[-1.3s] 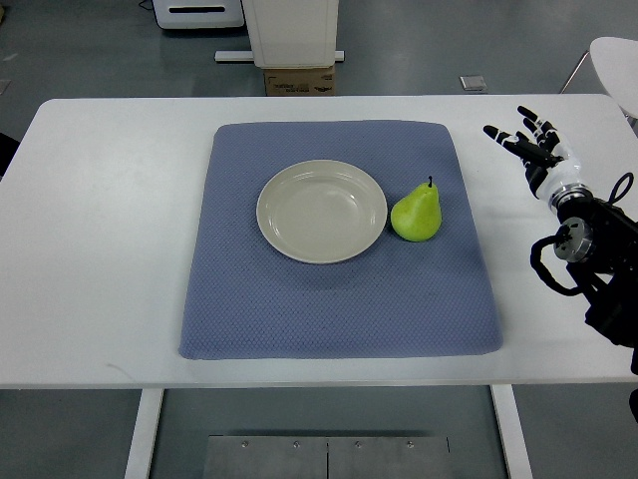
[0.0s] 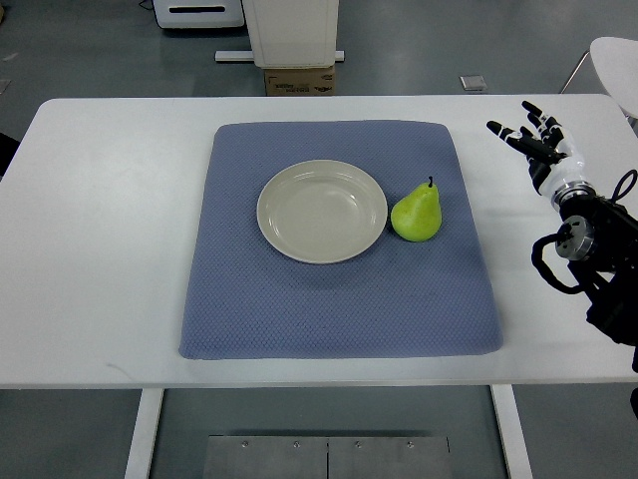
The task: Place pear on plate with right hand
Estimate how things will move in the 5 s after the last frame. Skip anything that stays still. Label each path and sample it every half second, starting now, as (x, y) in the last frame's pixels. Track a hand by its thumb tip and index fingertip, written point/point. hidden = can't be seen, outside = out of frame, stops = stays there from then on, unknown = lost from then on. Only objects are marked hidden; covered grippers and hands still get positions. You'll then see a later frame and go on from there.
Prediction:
green pear: (417, 214) (417, 214) (417, 214) (417, 214) (417, 214) (417, 214) (417, 214) (417, 214) (417, 213) (398, 190) (376, 163)
right robot hand: (487, 124)/(522, 103) (489, 131)/(522, 105) (485, 129)/(511, 92) (462, 159)/(479, 111) (437, 187)/(447, 134) (419, 204)/(425, 150) (404, 218)/(408, 161) (395, 230)/(400, 172) (394, 228)/(400, 174) (374, 203)/(381, 151) (351, 174)/(357, 123)

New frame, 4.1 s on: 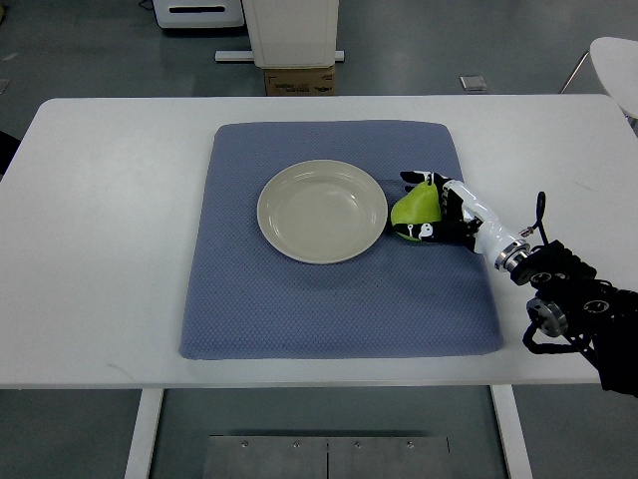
green pear: (417, 213) (394, 185) (372, 158) (348, 139) (341, 155) (328, 178) (324, 199) (328, 210) (327, 219) stops
right robot hand: (394, 228)/(401, 175) (370, 198)/(377, 147) (347, 169)/(353, 119) (322, 150)/(328, 99) (314, 169)/(319, 117) (302, 193)/(304, 142) (298, 215)/(299, 164) (302, 225)/(304, 176) (304, 238)/(304, 172) (314, 236)/(312, 169) (330, 231)/(329, 164)

